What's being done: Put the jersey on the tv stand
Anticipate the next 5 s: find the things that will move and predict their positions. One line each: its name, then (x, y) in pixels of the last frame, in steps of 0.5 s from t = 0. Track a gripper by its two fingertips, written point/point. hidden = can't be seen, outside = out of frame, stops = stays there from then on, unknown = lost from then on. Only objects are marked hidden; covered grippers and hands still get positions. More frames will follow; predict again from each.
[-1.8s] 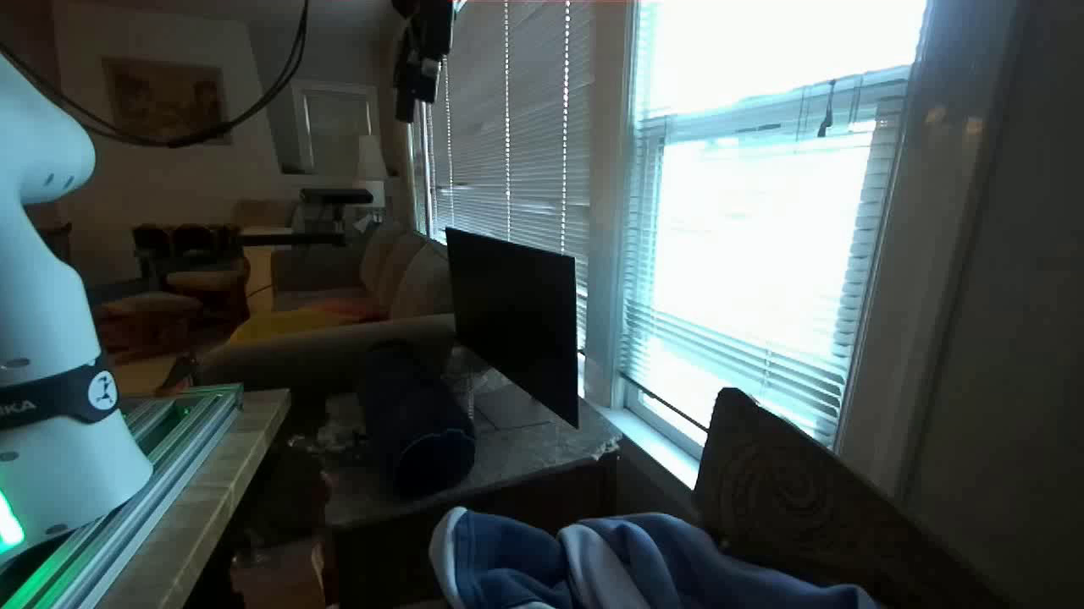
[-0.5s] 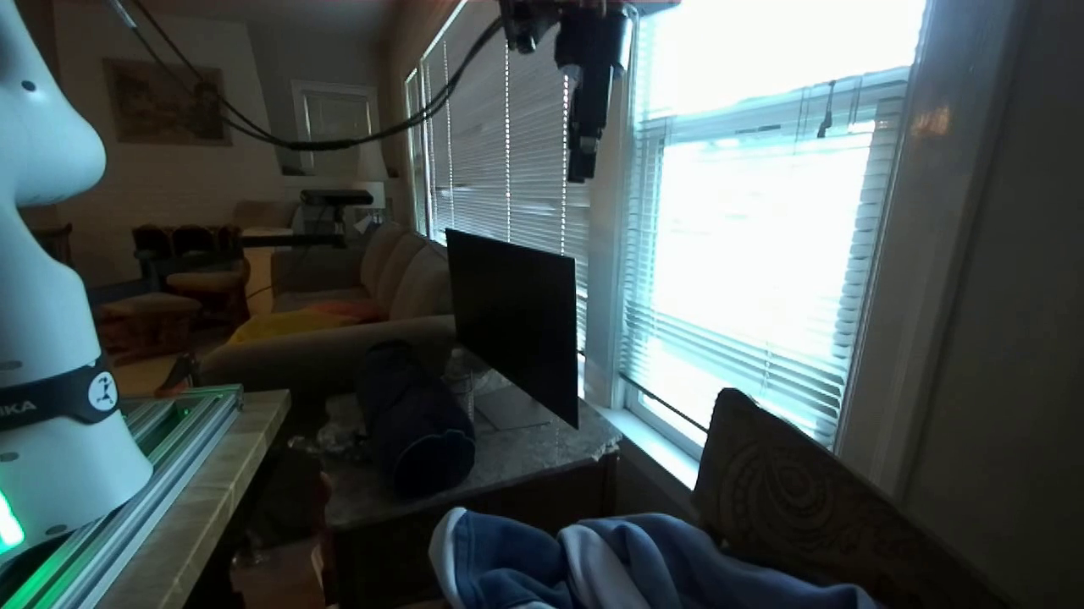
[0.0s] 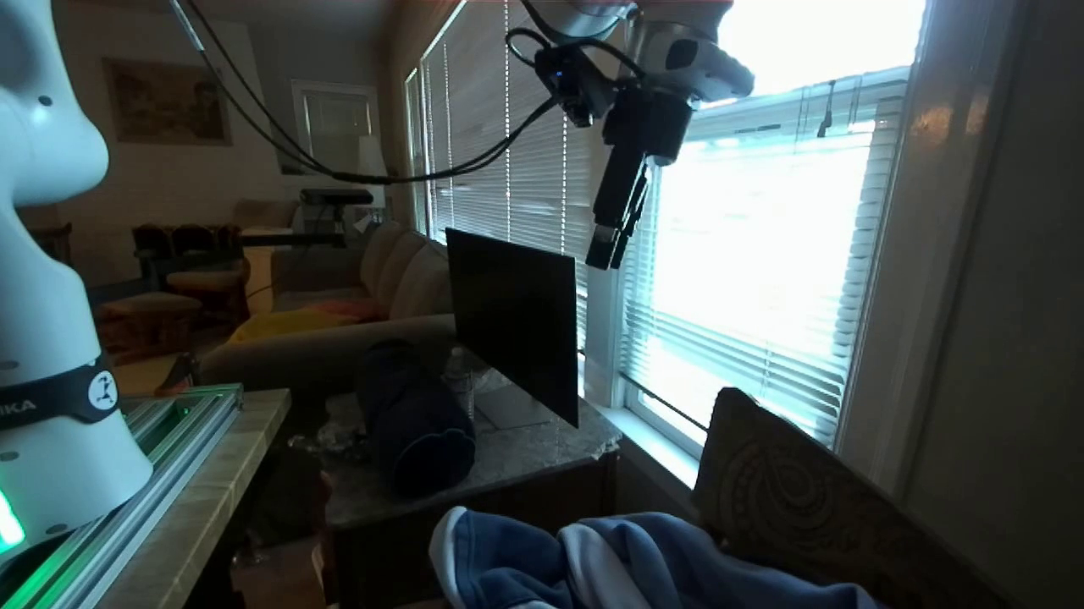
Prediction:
blue and white jersey: (618, 572) (618, 572) (618, 572) (618, 572) (618, 572) (618, 572) (616, 572) (608, 571) (597, 568) (626, 549) (634, 518)
gripper: (599, 266)/(612, 268) (675, 398)/(684, 379) (728, 458)/(731, 427) (748, 481)/(751, 446) (770, 607)/(784, 553) outside outside outside outside (634, 537)/(631, 526) (528, 402)/(525, 395)

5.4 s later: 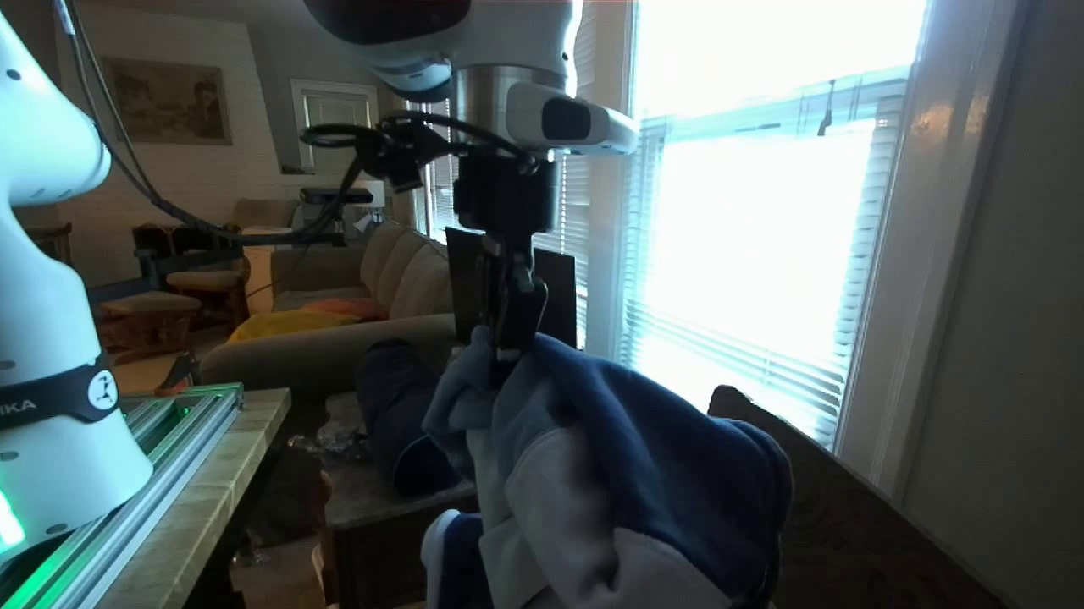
blue and white jersey: (606, 494) (585, 466) (525, 410) (475, 382) (439, 376) (415, 366) (388, 363) (380, 364) (382, 357) (380, 336) (383, 354)
gripper: (505, 388)/(501, 382) (513, 349)/(509, 344) (471, 240)/(465, 240) (410, 191)/(404, 192) (407, 195)/(401, 196) (361, 162)/(355, 164) (332, 143)/(325, 145) (334, 148)/(327, 150) (346, 140)/(340, 142) (378, 134)/(373, 138) (391, 156)/(387, 161)

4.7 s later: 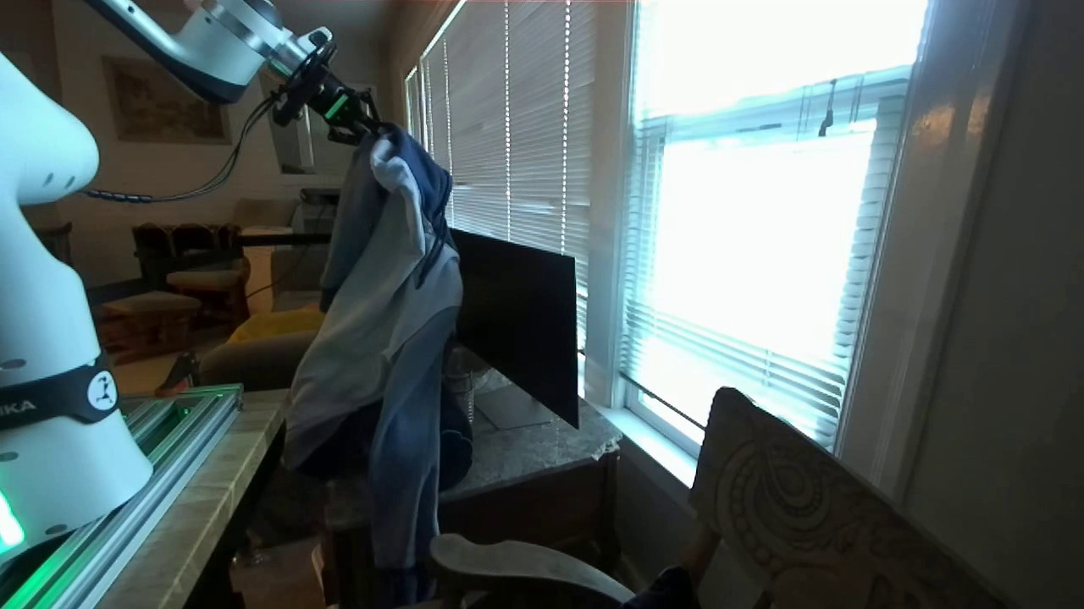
blue and white jersey: (383, 350) (383, 358) (381, 374) (378, 386) (377, 392) (376, 397) (375, 405) (373, 413) (374, 418) stops
gripper: (390, 142)/(386, 147) (390, 172)/(386, 177) (389, 209)/(384, 213) (380, 245)/(375, 249) (377, 259)/(371, 262) (377, 266)/(372, 270) (368, 286)/(362, 289) (357, 309)/(350, 312) (364, 324)/(353, 328) (373, 306)/(339, 319) (352, 301)/(307, 315)

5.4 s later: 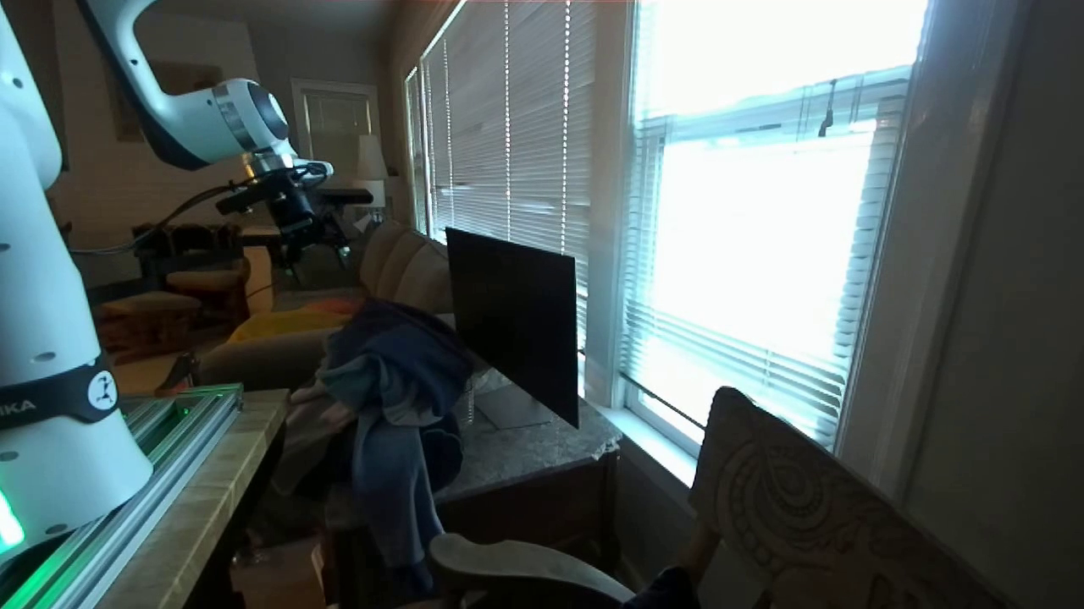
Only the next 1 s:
gripper: (348, 268)/(308, 283) (334, 230)/(303, 249) (329, 221)/(299, 240)

